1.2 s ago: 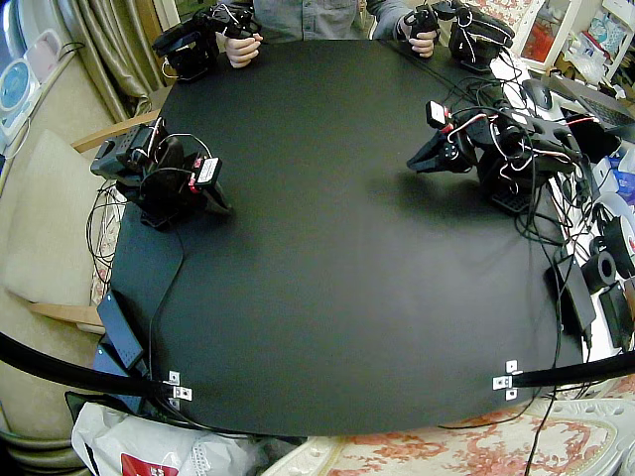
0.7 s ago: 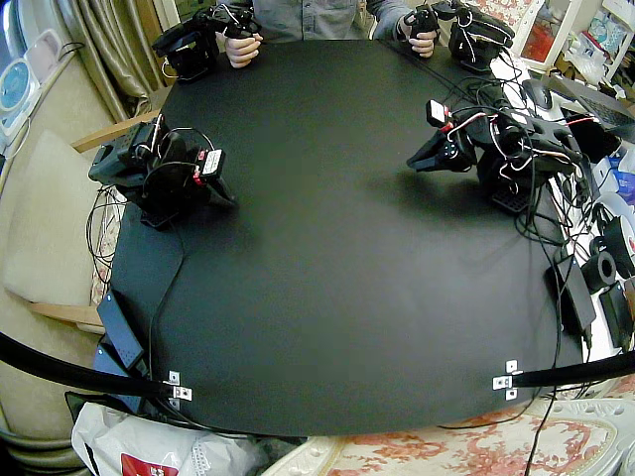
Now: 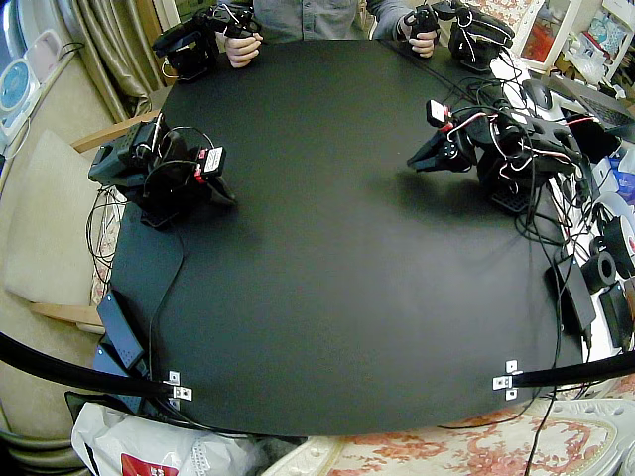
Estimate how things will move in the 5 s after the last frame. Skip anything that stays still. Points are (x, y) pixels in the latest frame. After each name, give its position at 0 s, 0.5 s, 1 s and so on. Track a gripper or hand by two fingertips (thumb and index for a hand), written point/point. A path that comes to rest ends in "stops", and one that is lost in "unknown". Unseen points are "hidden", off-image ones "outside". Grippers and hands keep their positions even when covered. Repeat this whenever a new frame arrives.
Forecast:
left gripper: (237, 202)/(232, 205) (237, 202)/(232, 205) (237, 202)/(232, 205) (237, 202)/(232, 205) (237, 202)/(232, 205) (237, 202)/(232, 205) (237, 202)/(232, 205) (234, 197)/(229, 201) (128, 105)/(122, 106) outside outside
operator's left hand: (262, 39)/(254, 39) (262, 39)/(254, 39) (262, 39)/(254, 39) (262, 39)/(254, 39) (262, 39)/(254, 39) (262, 38)/(254, 39) (262, 38)/(254, 39) (256, 23)/(249, 25) outside outside outside

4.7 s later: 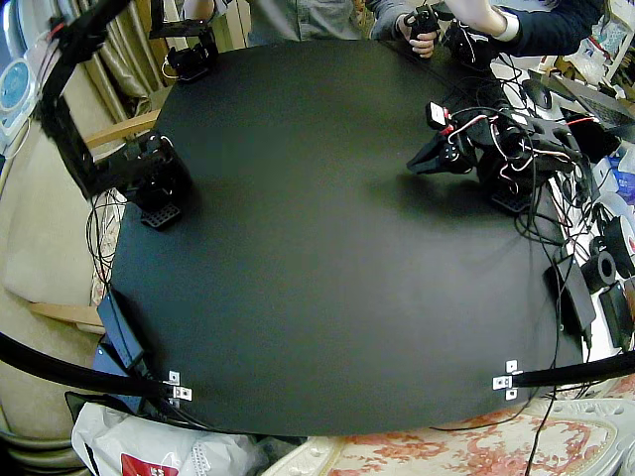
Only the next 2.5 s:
left gripper: outside outside (159, 14)/(163, 22) (156, 14)/(160, 22) (173, 52)/(174, 60) (218, 149)/(216, 155)

